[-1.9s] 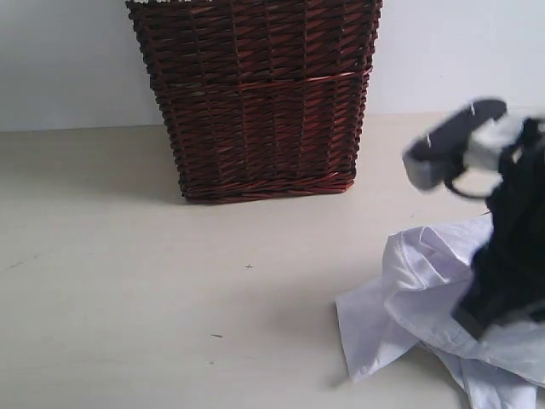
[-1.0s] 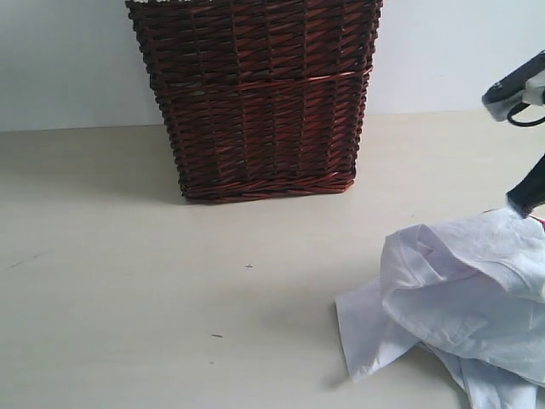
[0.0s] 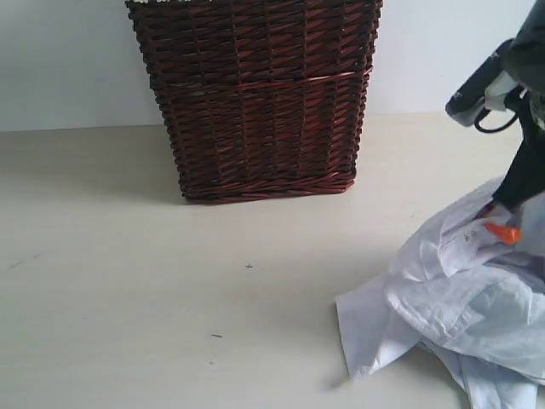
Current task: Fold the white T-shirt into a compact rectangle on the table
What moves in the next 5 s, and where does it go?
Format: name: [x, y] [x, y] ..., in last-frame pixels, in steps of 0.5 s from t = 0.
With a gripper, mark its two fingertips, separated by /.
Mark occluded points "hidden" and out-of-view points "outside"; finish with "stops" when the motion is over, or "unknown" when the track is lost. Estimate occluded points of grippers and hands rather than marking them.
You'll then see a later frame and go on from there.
white T-shirt with red lettering: [464, 298] [458, 295] [458, 295] [458, 298] [457, 297] [451, 254] [388, 189] [402, 195] [457, 143] [481, 102] [371, 273]
robot's right gripper: outside [479, 222]/[503, 208] [521, 266]/outside [512, 281]/[543, 252] [534, 262]/[540, 254] [503, 165]/[507, 162] [423, 32]/[427, 30] [463, 102]/[468, 100] outside outside [388, 150]/[392, 148]

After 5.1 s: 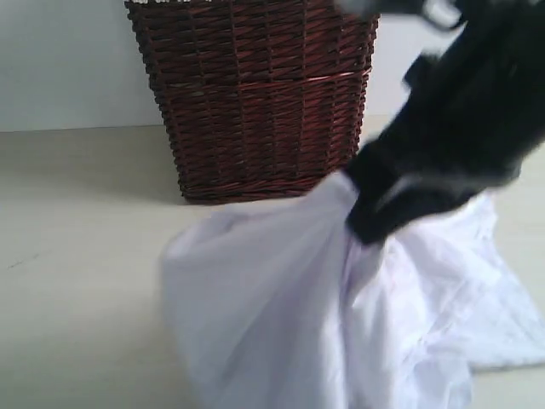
white T-shirt with red lettering: [349, 307] [341, 339] [341, 339] [341, 339] [341, 339] [341, 339] [341, 339] [339, 337] [350, 318] [434, 278] [452, 282]
robot's left gripper: outside outside outside outside outside [9, 198]/[41, 206] [174, 335]/[219, 349] [152, 283]/[198, 300] [140, 303]/[186, 323] [145, 305]/[190, 328] [173, 351]/[209, 392]
robot's right gripper: [348, 248]/[351, 245] [340, 228]/[380, 186] [346, 190]/[369, 173] [413, 226]/[447, 206] [399, 243]/[431, 227] [408, 223]/[440, 205] [410, 264]/[440, 249] [395, 282]/[397, 281] [389, 170]/[390, 170] outside [407, 137]/[441, 119]

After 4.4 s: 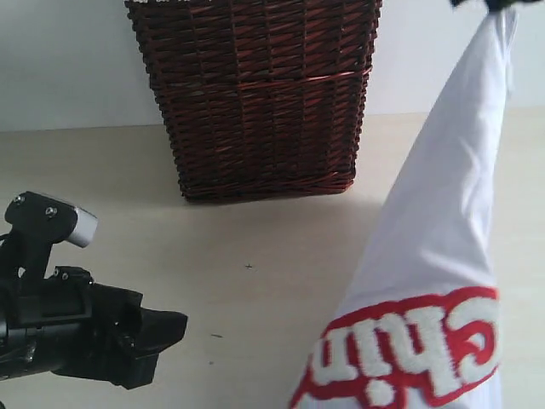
white T-shirt with red lettering: [430, 277] [448, 282] [466, 286] [473, 288] [475, 306] [429, 279] [419, 274] [421, 274] [421, 277] [365, 288] [353, 291]
robot's left gripper: [143, 305]/[188, 328] [179, 351]/[215, 393] [171, 349]/[207, 393] [171, 349]/[207, 393] [171, 349]/[207, 393] [228, 364]/outside [290, 301]/[324, 332] [327, 306]/[348, 330] [345, 323]/[359, 337] [261, 251]/[265, 255] [260, 250]/[264, 254]
robot's right gripper: outside [458, 64]/[507, 48] outside outside [492, 348]/[492, 346] [424, 106]/[425, 105] [424, 101]/[425, 100] [424, 101]/[425, 100] [423, 103]/[424, 102] [341, 204]/[385, 162] [323, 294]/[355, 260]

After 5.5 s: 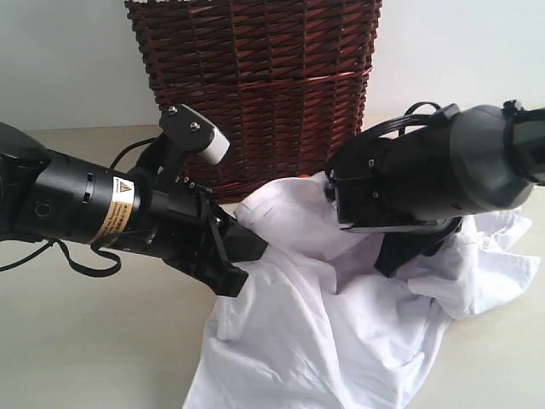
white T-shirt with red lettering: [351, 291] [353, 290] [349, 297] [316, 255] [336, 162] [370, 141] [376, 168] [210, 149] [96, 135] [166, 142] [186, 150]
robot's left gripper: [261, 248]/[265, 252] [264, 251]/[268, 256] [265, 252]/[269, 257] [219, 228]/[224, 232] outside outside outside outside outside outside outside
robot's right gripper: [439, 233]/[463, 201] [368, 232]/[395, 194] [392, 263]/[409, 225] [432, 190]/[432, 189] outside outside outside outside [376, 5]/outside [285, 34]/[335, 5] [244, 84]/[274, 65]

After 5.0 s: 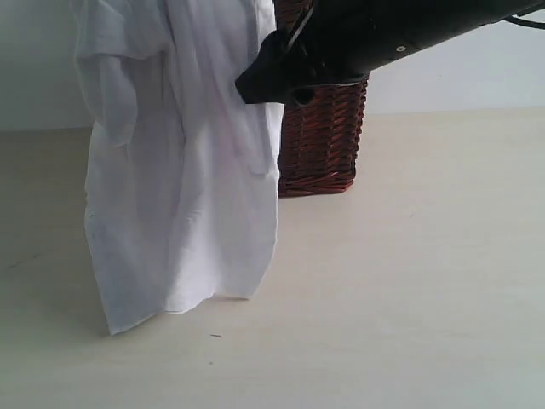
white T-shirt with red lettering: [181, 152] [267, 129] [431, 178] [448, 165] [426, 170] [391, 183] [360, 207] [302, 288] [301, 317] [302, 324] [302, 324]
dark brown wicker basket: [260, 96] [260, 96] [260, 96] [260, 96] [260, 96] [260, 96] [260, 96] [253, 95] [233, 99] [226, 102] [226, 103]
robot's left gripper: outside outside outside outside outside outside outside outside outside outside [77, 126]/[94, 112]
robot's right gripper: [240, 88]/[281, 64] outside outside outside outside outside [457, 150]/[459, 148] [186, 369]/[188, 366] outside [150, 306]/[193, 240] [345, 144]/[376, 120]

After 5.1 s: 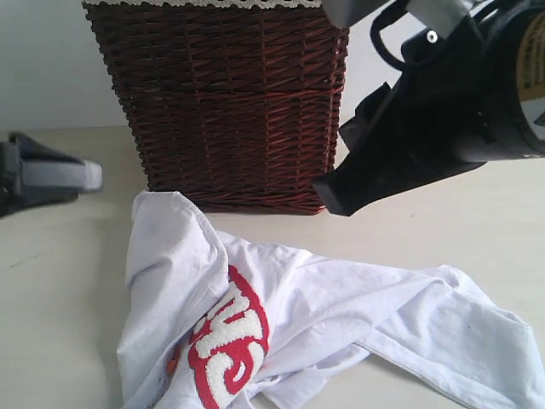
white T-shirt with red lettering: [302, 324] [305, 325] [306, 326] [290, 324] [223, 314] stops
robot's left gripper: [84, 197]/[111, 187] [152, 314]/[188, 309] [171, 274]/[200, 286] [137, 235]/[138, 236] [7, 214]/[17, 212] [36, 185]/[56, 165] [125, 374]/[126, 373] [36, 268]/[37, 268] outside [115, 385]/[116, 385] [37, 376]/[38, 377]
robot's right gripper: [343, 143]/[374, 120] [326, 139]/[358, 116] [318, 149]/[349, 126] [326, 155]/[357, 131] [329, 157]/[359, 133] [332, 160]/[363, 136] [333, 161]/[363, 137] [330, 159]/[361, 135] [337, 159]/[338, 159] [351, 129]/[351, 129] [354, 134]/[355, 133]

